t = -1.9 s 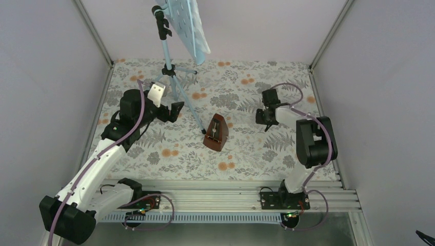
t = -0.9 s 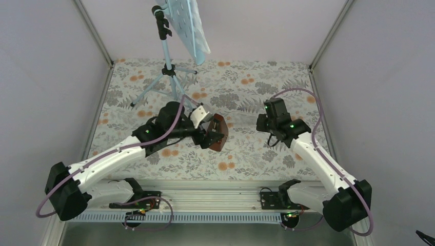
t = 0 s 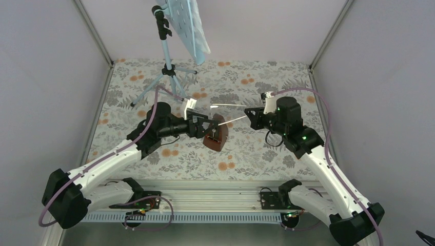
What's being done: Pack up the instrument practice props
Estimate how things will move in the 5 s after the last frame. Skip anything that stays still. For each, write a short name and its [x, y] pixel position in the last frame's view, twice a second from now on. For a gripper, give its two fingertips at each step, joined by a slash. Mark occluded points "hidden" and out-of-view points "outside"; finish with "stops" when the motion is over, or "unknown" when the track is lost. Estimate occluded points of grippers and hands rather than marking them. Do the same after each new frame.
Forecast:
clear plastic metronome cover: [229, 113] [224, 115] [221, 116] [217, 117] [212, 120] [209, 121] [209, 121] [208, 121] [207, 122] [206, 123] [212, 124]
robot's left gripper: [208, 118]/[217, 123] [213, 115]/[216, 116] [213, 115]/[214, 115] [206, 115]/[207, 115] [201, 118]/[200, 118] [198, 118]/[197, 118] [198, 117]/[197, 117] [197, 117]/[196, 118] [197, 118]/[196, 118] [197, 119]/[195, 119] [204, 120]/[193, 122]
robot's right gripper: [246, 111]/[246, 110] [241, 110]/[242, 110] [239, 110]/[240, 110] [237, 114]/[253, 104] [230, 131]/[236, 103] [220, 139]/[219, 104] [213, 140]/[210, 108] [212, 140]/[209, 109] [211, 141]/[207, 108] [210, 137]/[206, 113] [207, 131]/[206, 111]

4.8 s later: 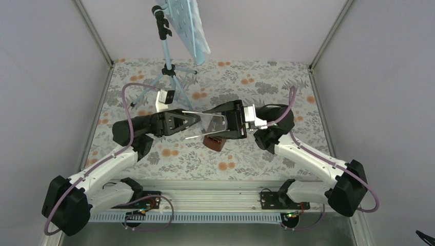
brown wooden metronome: [216, 133] [216, 133] [217, 132] [218, 131] [220, 130] [222, 128] [224, 127] [226, 128] [228, 128] stops
clear plastic metronome cover: [205, 124] [228, 123] [238, 122] [245, 121] [245, 121] [245, 121] [245, 122] [242, 125] [238, 129] [234, 131] [232, 130]
robot's left gripper: [200, 119]/[193, 121] [206, 118]/[204, 122] [211, 120]/[224, 130] [213, 119]/[228, 129] [215, 116]/[229, 121] [215, 123]/[235, 126] [206, 133]/[222, 140] [215, 131]/[227, 140] [216, 134]/[226, 143] [178, 81]/[196, 91] [170, 87]/[190, 96]
robot's right gripper: [207, 133]/[204, 114] [222, 125]/[226, 108] [235, 121]/[245, 113] [238, 121]/[248, 116] [238, 122]/[249, 118] [239, 123]/[249, 119] [238, 123]/[249, 119] [237, 124]/[247, 120] [237, 122]/[248, 119] [231, 125]/[242, 123] [229, 125]/[240, 123]

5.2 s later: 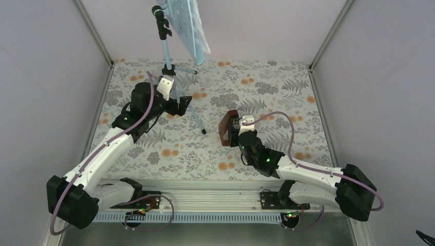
robot's left gripper: [172, 88]/[191, 97] [172, 89]/[192, 98] [173, 89]/[192, 98] [174, 90]/[193, 99] [174, 90]/[193, 99] [175, 90]/[193, 99] [175, 90]/[193, 99] [174, 91]/[192, 101] [217, 109]/[225, 124] [230, 104]/[236, 121] [233, 109]/[238, 120]
robot's right gripper: [229, 124]/[240, 122] [229, 123]/[241, 122] [229, 123]/[241, 122] [229, 123]/[240, 121] [228, 121]/[239, 120] [225, 122]/[238, 120] [220, 126]/[241, 122] [233, 122]/[255, 119] [254, 113]/[274, 115] [251, 122]/[268, 122] [251, 122]/[268, 122]

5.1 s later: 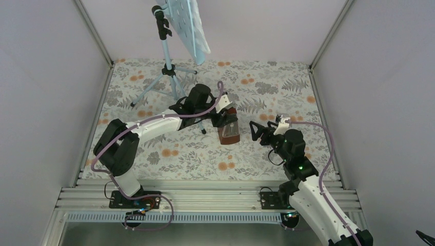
brown wooden metronome: [229, 127] [230, 128] [229, 126] [231, 121] [233, 119] [233, 118] [232, 118] [232, 117] [231, 120] [229, 123] [228, 122]
clear plastic metronome cover: [231, 126] [233, 126] [234, 124] [238, 119] [241, 116] [242, 116] [242, 115] [240, 114] [239, 117] stops
robot's left gripper: [233, 109]/[237, 120] [232, 108]/[238, 116] [222, 106]/[241, 114] [209, 96]/[229, 104] [215, 102]/[231, 112] [231, 93]/[244, 106] [236, 98]/[245, 108] [239, 99]/[244, 108] [239, 104]/[241, 113] [238, 108]/[239, 118] [237, 108]/[238, 117]
robot's right gripper: [251, 122]/[268, 122] [251, 123]/[268, 123] [238, 136]/[253, 135] [228, 141]/[246, 140] [239, 127]/[256, 129] [233, 132]/[250, 129] [229, 132]/[247, 129] [228, 132]/[246, 129] [227, 134]/[245, 131] [224, 143]/[243, 138] [225, 140]/[243, 136]

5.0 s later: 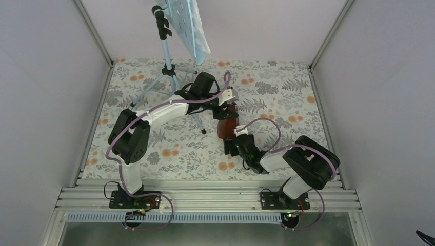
brown wooden metronome: [228, 122] [226, 122] [226, 122] [225, 123] [225, 124] [223, 127] [222, 128] [216, 130] [214, 133] [215, 133] [220, 129]
clear plastic metronome cover: [237, 118] [236, 118] [235, 118] [235, 119] [234, 120] [231, 123] [231, 123] [223, 127] [220, 131] [221, 131] [225, 128]
robot's left gripper: [237, 108]/[238, 117] [235, 108]/[236, 117] [235, 108]/[236, 117] [235, 107]/[236, 117] [234, 109]/[235, 121] [216, 99]/[224, 118] [184, 81]/[201, 94] [165, 80]/[185, 90] [161, 83]/[182, 92] stops
robot's right gripper: [225, 140]/[243, 136] [225, 140]/[243, 135] [224, 140]/[242, 134] [227, 139]/[238, 135] [227, 139]/[243, 134] [243, 122]/[262, 123] [241, 128]/[252, 129] [226, 139]/[236, 137] [223, 122]/[239, 112] [203, 125]/[211, 109] [209, 124]/[215, 115]

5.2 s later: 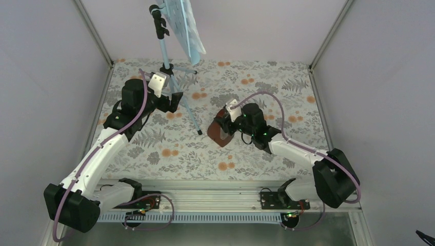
brown wooden metronome: [222, 128] [257, 116] [268, 116] [268, 116] [268, 116] [268, 116] [268, 116] [268, 116] [268, 116] hidden hidden
clear plastic metronome cover: [227, 127] [259, 115] [270, 113] [270, 113] [270, 113] [270, 113] [270, 113] hidden hidden hidden hidden
light blue music stand with sheet music: [175, 58] [175, 58] [175, 58] [175, 58] [175, 58] [184, 62] [200, 68] [210, 73] stops
robot's left gripper: [161, 84]/[182, 93] [161, 85]/[181, 94] [143, 77]/[165, 78] [157, 52]/[170, 57] [166, 50]/[171, 53] [176, 55]/[178, 58] [203, 76]/[204, 80] [220, 93]/[220, 97] [221, 94]/[221, 98] [220, 91]/[220, 98] [191, 70]/[205, 84]
robot's right gripper: [216, 118]/[224, 111] [263, 100]/[275, 103] [267, 94]/[288, 100] [262, 91]/[284, 95] [258, 94]/[279, 96] [257, 101]/[278, 98] [245, 107]/[262, 101] [227, 111]/[239, 99] [214, 95]/[222, 81] [208, 77]/[211, 72] [213, 73]/[217, 70]

